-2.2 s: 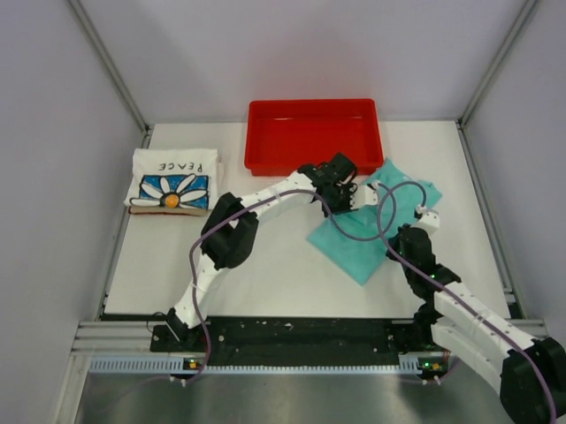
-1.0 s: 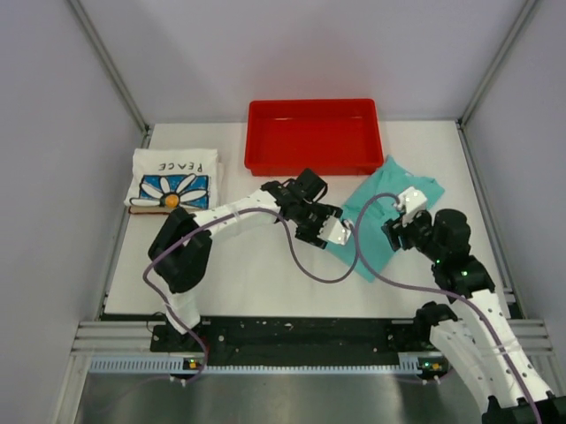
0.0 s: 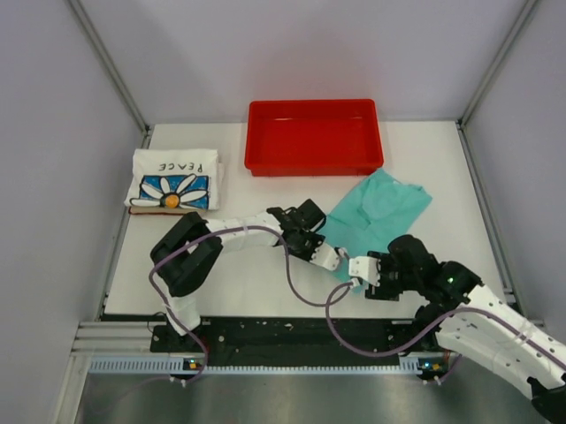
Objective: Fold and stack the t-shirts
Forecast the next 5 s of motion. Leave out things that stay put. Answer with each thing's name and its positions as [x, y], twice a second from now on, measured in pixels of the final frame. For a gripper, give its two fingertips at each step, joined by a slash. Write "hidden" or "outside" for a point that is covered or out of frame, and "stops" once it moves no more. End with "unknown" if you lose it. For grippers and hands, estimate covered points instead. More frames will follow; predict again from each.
teal t-shirt: [370, 228] [335, 257] [331, 257] [328, 257] [327, 258] [319, 266] [313, 282] [325, 279] [333, 272] [334, 266] [334, 261]
robot's left gripper: [307, 253]/[307, 253] [269, 293]/[269, 293] [267, 297]/[267, 297] [264, 300]/[264, 300] [264, 300]/[264, 300] [253, 308]/[253, 308] [252, 292]/[252, 292] [300, 240]/[300, 240] [311, 231]/[311, 231] [314, 227]/[314, 227] [319, 206]/[320, 218]
robot's right gripper: [374, 287]/[375, 265] [322, 304]/[323, 282] [321, 343]/[324, 322] [312, 344]/[318, 325] [315, 331]/[316, 329] [311, 341]/[311, 340] [313, 332]/[313, 331] [362, 276]/[363, 276] [377, 256]/[378, 256] [376, 252]/[377, 253] [393, 248]/[398, 251]

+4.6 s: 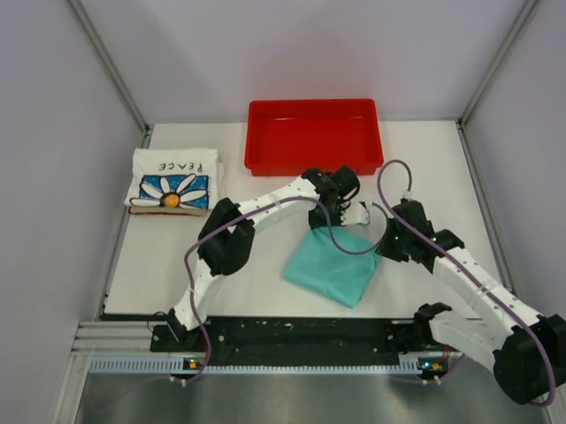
teal t-shirt: [334, 265] [334, 261] [334, 261] [335, 275] [338, 275] [339, 274] [339, 271] [340, 268] [331, 257] [273, 240] [224, 205]
robot's left gripper: [315, 226]/[315, 227] [319, 197]/[321, 209] [308, 241]/[308, 243] [304, 272]/[304, 273] [307, 279]/[307, 281] [306, 291]/[306, 291] [311, 240]/[316, 246] [311, 246]/[322, 249] [310, 241]/[310, 241] [249, 225]/[249, 225] [207, 188]/[207, 188]
robot's right gripper: [378, 251]/[379, 251] [396, 244]/[402, 247] [347, 266]/[348, 267] [352, 294]/[352, 295] [346, 289]/[346, 289] [356, 303]/[357, 303] [370, 261]/[383, 268] [374, 257]/[380, 260] [371, 242]/[386, 248] [367, 227]/[396, 234] [369, 234]/[398, 238]

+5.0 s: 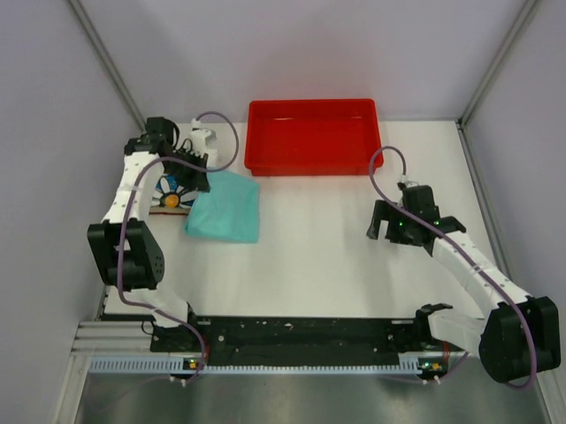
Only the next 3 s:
teal t-shirt: [225, 207] [203, 183] [182, 171] [176, 177] stops
robot's left gripper: [209, 189]/[209, 189] [183, 161]/[183, 161] [163, 149]/[163, 149] [133, 151]/[152, 158] [140, 161]/[167, 173] [193, 219]/[215, 237] [202, 236]/[224, 248]
robot's right gripper: [368, 233]/[398, 238] [369, 235]/[399, 239] [371, 235]/[401, 238] [371, 235]/[401, 238] [372, 233]/[402, 236] [375, 229]/[406, 232] [380, 229]/[410, 233]

